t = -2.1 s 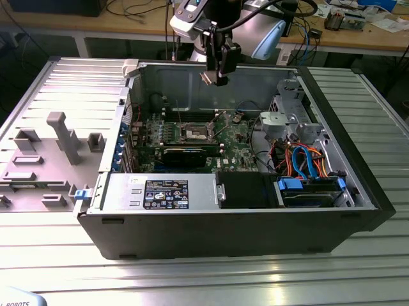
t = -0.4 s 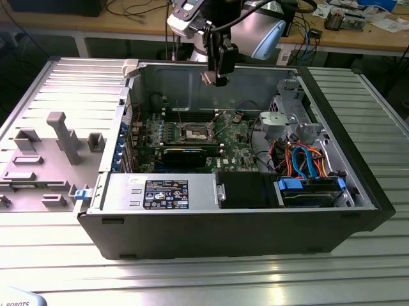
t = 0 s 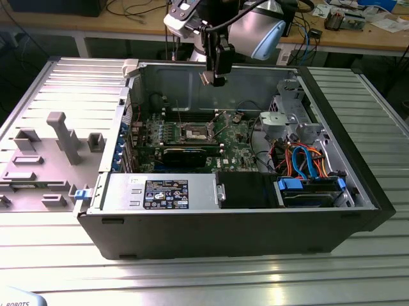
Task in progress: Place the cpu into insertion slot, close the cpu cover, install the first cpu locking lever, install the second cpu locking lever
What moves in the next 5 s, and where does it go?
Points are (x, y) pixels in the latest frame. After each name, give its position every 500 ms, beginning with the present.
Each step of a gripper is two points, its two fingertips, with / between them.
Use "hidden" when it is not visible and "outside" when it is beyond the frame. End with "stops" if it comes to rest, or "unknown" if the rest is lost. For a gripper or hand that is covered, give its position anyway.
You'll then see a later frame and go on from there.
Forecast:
silver square CPU: (212, 77) (211, 78) (210, 79) (208, 79) (208, 79) (208, 80) (208, 80) (208, 81) (207, 83) (207, 84) (206, 88)
gripper: (218, 84)/(212, 72) (217, 85)/(213, 73) (212, 86)/(209, 74) (210, 87)/(207, 74) (209, 87)/(207, 75) (209, 87)/(207, 75) (209, 87)/(207, 75) (209, 89)/(206, 77) (209, 90)/(206, 78) (209, 92)/(206, 79) (207, 94)/(205, 82)

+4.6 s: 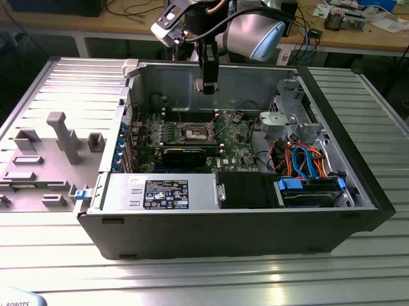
silver square CPU: (207, 85) (206, 89) (205, 92) (204, 96) (204, 99) (203, 102) (203, 105) (202, 107) stops
gripper: (208, 92)/(206, 80) (207, 95)/(205, 83) (207, 99)/(205, 87) (206, 103)/(204, 90) (206, 106)/(204, 93) (205, 109)/(203, 97) (205, 113)/(203, 101) (204, 116)/(203, 104) stops

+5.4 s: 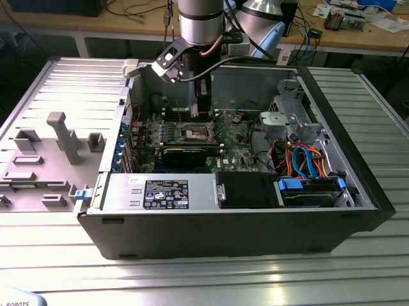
silver square CPU: (202, 110) (202, 111) (202, 111) (202, 111) (201, 113) (201, 115) (201, 115) (200, 115) (200, 116) (199, 119) (199, 122)
gripper: (204, 118)/(203, 105) (204, 118)/(203, 106) (204, 118)/(203, 106) (204, 118)/(203, 106) (203, 121)/(202, 108) (203, 122)/(202, 109) (203, 122)/(202, 109) (203, 122)/(202, 109) (202, 123)/(201, 111) (201, 126)/(200, 114) (200, 128)/(200, 116)

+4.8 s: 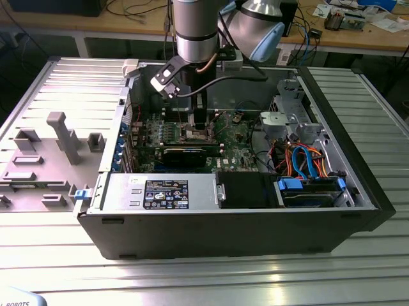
silver square CPU: (199, 121) (198, 123) (198, 125) (197, 126) (197, 127) (197, 128) (196, 129) stops
gripper: (201, 128)/(200, 115) (200, 131)/(199, 118) (200, 132)/(199, 120) (199, 133)/(199, 120) (199, 133)/(198, 121) (199, 135)/(198, 123) (198, 136)/(197, 124) (197, 138)/(197, 126) stops

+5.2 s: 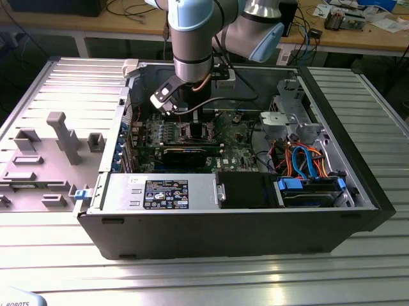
gripper: (197, 139)/(197, 127) (197, 139)/(197, 127) (197, 139)/(197, 127) (197, 139)/(197, 127) (197, 140)/(197, 128) (197, 140)/(197, 128) (197, 141)/(197, 127) (197, 140)/(197, 126) (197, 137)/(197, 123) (198, 133)/(197, 119) (197, 129)/(197, 122)

